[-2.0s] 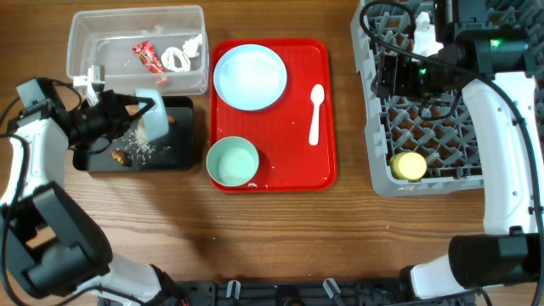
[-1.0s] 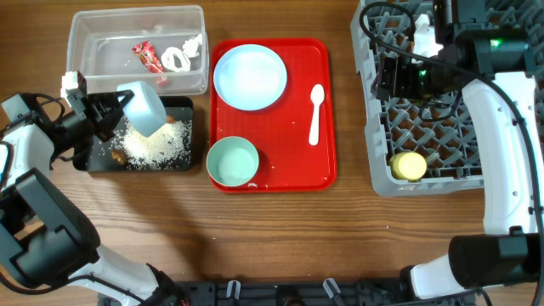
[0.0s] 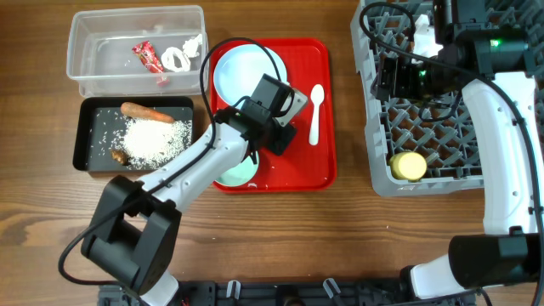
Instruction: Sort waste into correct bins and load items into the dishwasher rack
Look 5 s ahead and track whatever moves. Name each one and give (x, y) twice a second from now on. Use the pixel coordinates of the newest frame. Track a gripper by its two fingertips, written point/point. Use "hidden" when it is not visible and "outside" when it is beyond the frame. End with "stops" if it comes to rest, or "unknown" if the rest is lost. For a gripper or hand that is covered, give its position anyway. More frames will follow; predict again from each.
light blue bowl: (276, 117) (274, 121) (274, 124) (273, 124) (344, 57) hidden (415, 17) (413, 8) (414, 5) (414, 4) (406, 3)
robot's left gripper: (283, 130)/(284, 130) (283, 123)/(290, 128) (215, 100)/(232, 95) (142, 103)/(161, 86) (140, 110)/(166, 85) stops
robot's right gripper: (372, 90)/(411, 95) (370, 86)/(408, 91) (292, 88)/(320, 88) (293, 128)/(297, 128) (376, 61)/(376, 61) outside (437, 10)/(437, 10) (425, 10)/(429, 9) (388, 13)/(400, 6) (368, 9)/(406, 3) (405, 6)/(436, 29)

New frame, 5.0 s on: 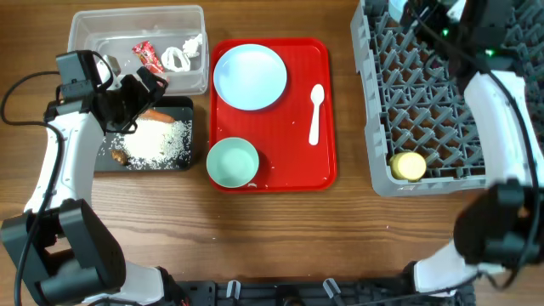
light blue bowl: (406, 3) (407, 4) (407, 5) (405, 7) (405, 11) (426, 7) (427, 15) (414, 23) (397, 37) (387, 47) (387, 47)
robot's right gripper: (405, 6)/(436, 29) outside/(444, 20) outside/(430, 14) (414, 21)/(420, 28) (429, 18)/(429, 18) (443, 3)/(443, 3) (439, 1)/(439, 1) (422, 12)/(423, 11) (387, 16)/(393, 11) (342, 29)/(367, 9) (239, 112)/(267, 105)

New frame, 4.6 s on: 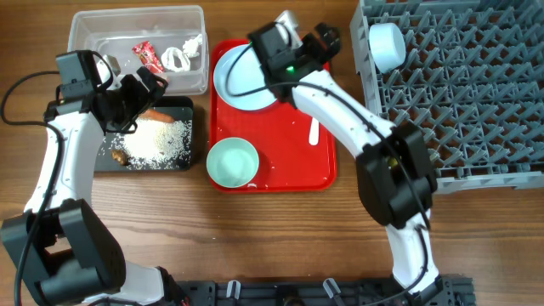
mint green bowl: (232, 162) (230, 159) (232, 155) (301, 127) (369, 100) (433, 75) (421, 77) (406, 88) (395, 105) stops
robot's right gripper: (307, 56)/(336, 33) (244, 133)/(266, 131) (251, 156)/(252, 156) (355, 101)/(356, 101) (447, 65)/(447, 64) (436, 61)/(436, 61) (428, 65)/(428, 64) (381, 84)/(402, 51) (333, 69)/(361, 40) (245, 75)/(273, 71) (271, 96)/(283, 101)

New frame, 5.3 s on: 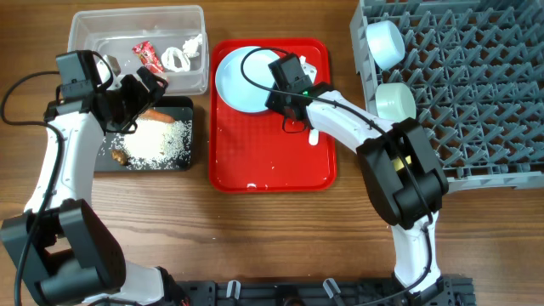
light blue plate: (252, 79) (261, 81) (295, 72) (442, 16) (461, 36) (446, 41) (442, 48) stops
robot's right gripper: (277, 98)/(285, 102) (280, 106)/(280, 106) (333, 68)/(333, 68) (501, 23)/(502, 23) (493, 14)/(493, 14) (452, 18)/(486, 4) (326, 39)/(365, 32) (300, 104)/(315, 104) (310, 110)/(322, 111) (314, 90)/(327, 90) (319, 104)/(330, 103)

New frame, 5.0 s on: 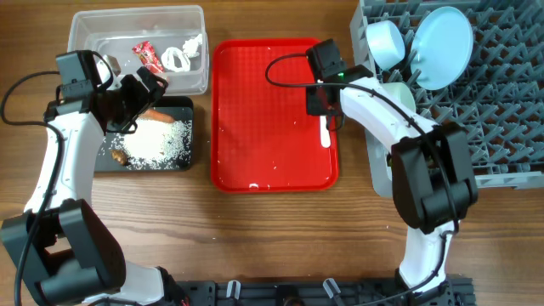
white plastic spoon: (323, 117) (324, 117) (360, 114) (445, 114) (455, 127) (444, 129) stops
robot's right gripper: (319, 104)/(330, 104) (322, 111)/(324, 110) (325, 97)/(326, 97) (480, 105)/(481, 106) (477, 115)/(478, 123) (481, 78)/(495, 123) (433, 124)/(477, 141) (434, 131)/(486, 135) (397, 152)/(445, 146) (382, 156)/(427, 148) (377, 160)/(420, 152)

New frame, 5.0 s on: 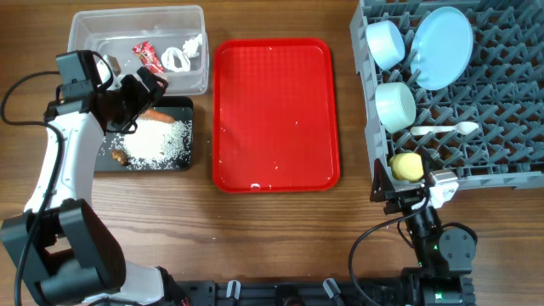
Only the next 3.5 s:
robot's left gripper: (141, 110)/(167, 85) (141, 110)/(167, 85) (132, 92)/(164, 72) (145, 127)/(191, 135) (148, 156)/(193, 163) (145, 160)/(191, 165) stops

